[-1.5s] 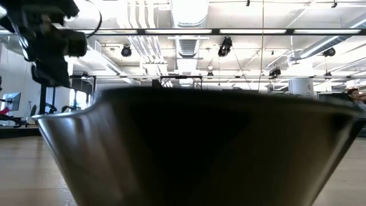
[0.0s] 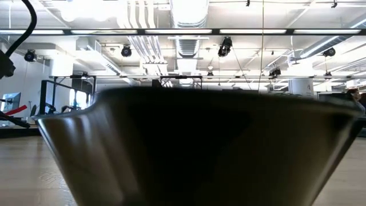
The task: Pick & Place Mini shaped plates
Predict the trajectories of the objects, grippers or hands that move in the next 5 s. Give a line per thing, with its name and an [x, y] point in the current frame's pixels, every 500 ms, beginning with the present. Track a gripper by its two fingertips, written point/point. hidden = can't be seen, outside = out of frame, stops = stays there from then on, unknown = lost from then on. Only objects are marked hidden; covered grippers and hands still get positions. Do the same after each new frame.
robot's left gripper: outside outside outside outside [21, 46]/[21, 46] [90, 70]/[90, 70] [88, 97]/[88, 97] [97, 102]/[97, 102] [93, 112]/[93, 112] [93, 115]/[93, 115] [98, 121]/[98, 121]

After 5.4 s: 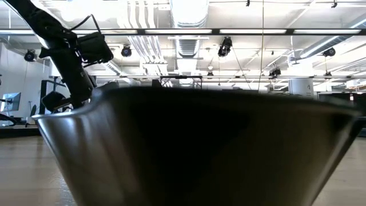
steep-sided metal mini dish: [197, 156] [197, 156] [197, 156] [197, 156] [197, 156] [197, 156] [197, 156] [197, 156] [196, 156] [194, 156] [146, 117]
robot's left gripper: [99, 122]/[99, 122] [97, 122]/[101, 120] [112, 98]/[115, 96] [131, 32]/[131, 29] [115, 4]/outside [132, 13]/[128, 5] [149, 48]/[146, 36] [152, 92]/[152, 83] [171, 101]/[174, 92] [166, 112]/[169, 103] [158, 141]/[160, 137]

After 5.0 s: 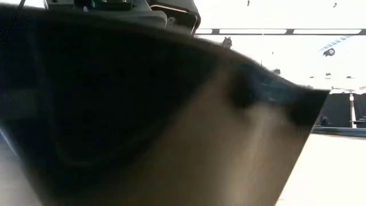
steep-sided metal mini dish: [146, 117] [100, 40] [118, 6] [116, 30] [106, 64] [98, 93] [99, 103] [99, 116] [98, 118] [98, 121] [97, 124]
robot's left gripper: [158, 141]/[160, 137] [142, 69]/[142, 69] [124, 17]/[124, 17] [115, 40]/[115, 40] [105, 66]/[105, 66] [98, 91]/[98, 91] [103, 99]/[103, 99] [102, 109]/[102, 109] [101, 110]/[101, 110] stops

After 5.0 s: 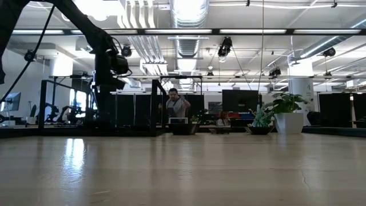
robot's left gripper: [99, 110]/[99, 110] [109, 87]/[110, 87] [122, 34]/[122, 34] outside outside outside outside outside outside outside outside

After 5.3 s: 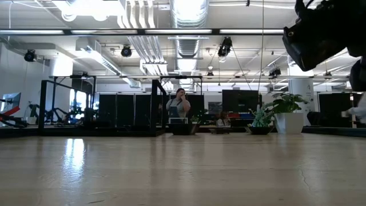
shallow scalloped metal dish: hidden hidden hidden [316, 95] [212, 87] [166, 103] [159, 123] [154, 138] stops
robot's right gripper: outside outside outside [333, 80]/[333, 80] [209, 80]/[209, 80] [176, 118]/[176, 118] [168, 133]/[168, 133] [167, 131]/[167, 131] [160, 120]/[166, 124] [173, 50]/[177, 55] outside

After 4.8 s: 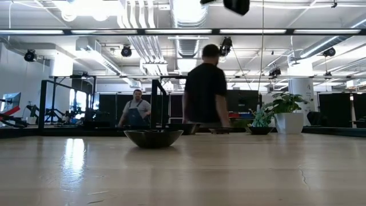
shallow scalloped metal dish: [154, 138] [154, 138] [154, 138] [154, 138] [154, 138] [155, 139] [157, 131] [153, 89] [144, 82] [134, 75] [129, 80]
robot's left gripper: outside outside [137, 59]/[135, 55] [143, 104]/[147, 101] [147, 121]/[153, 119] [149, 132]/[155, 130] [153, 131]/[153, 130] [150, 82]/[150, 82] [126, 47]/[126, 47] [125, 58]/[125, 58] [120, 78]/[120, 78]
robot's right gripper: outside/[200, 5] outside outside outside outside stops

